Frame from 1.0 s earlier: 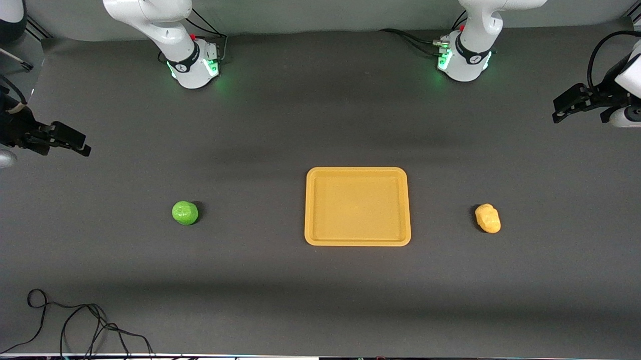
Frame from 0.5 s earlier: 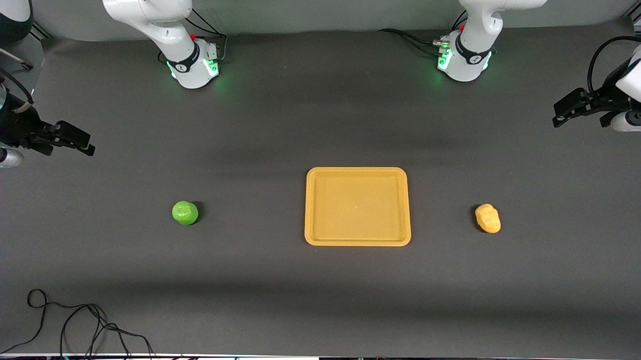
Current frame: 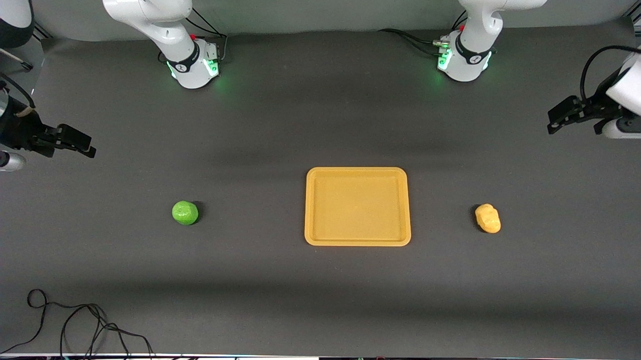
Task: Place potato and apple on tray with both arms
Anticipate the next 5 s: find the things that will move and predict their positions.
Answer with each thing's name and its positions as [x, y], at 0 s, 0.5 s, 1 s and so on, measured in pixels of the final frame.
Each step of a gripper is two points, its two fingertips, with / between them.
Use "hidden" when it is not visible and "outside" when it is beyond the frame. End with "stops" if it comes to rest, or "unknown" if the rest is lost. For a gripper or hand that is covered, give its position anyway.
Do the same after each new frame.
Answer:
green apple: [185, 212] [185, 212] [185, 212] [185, 212] [185, 212] [182, 213] [176, 211] [190, 210] [231, 210] [261, 215] [304, 211]
yellow potato: [488, 218] [488, 218] [488, 218] [488, 218] [488, 218] [479, 208] [445, 180] hidden hidden [387, 197] [387, 197]
robot's left gripper: [551, 131]/[594, 131] [525, 180]/[562, 180] [484, 219]/[514, 220] [479, 219]/[507, 219] [482, 220]/[500, 220] [477, 209]/[495, 209] [422, 180]/[442, 180] [385, 193]/[403, 192] [378, 198]/[399, 197] [385, 201]/[414, 199] [452, 171]/[489, 168]
robot's right gripper: [56, 154]/[94, 155] [93, 176]/[128, 175] [134, 196]/[165, 195] [162, 207]/[189, 207] [166, 209]/[192, 208] [174, 215]/[194, 215] [162, 209]/[186, 208] [178, 209]/[203, 206] [226, 209]/[250, 208] [241, 214]/[265, 214] [305, 209]/[328, 213]

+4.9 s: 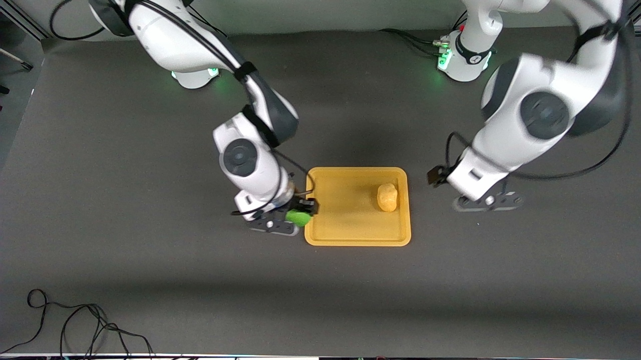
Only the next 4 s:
green apple: [298, 213] [325, 205] [338, 202] stops
robot's left gripper: [437, 183]/[473, 181] [513, 146]/[554, 144] [521, 150]/[561, 149] [521, 146]/[560, 146] [530, 130]/[572, 129] [537, 129]/[579, 128] stops
robot's right gripper: [290, 210]/[313, 213] [328, 203]/[348, 207] [328, 196]/[349, 199] [324, 197]/[345, 202] [317, 208]/[344, 215] [260, 210]/[292, 214] [175, 189]/[211, 190] [88, 146]/[128, 149] [64, 129]/[103, 132]

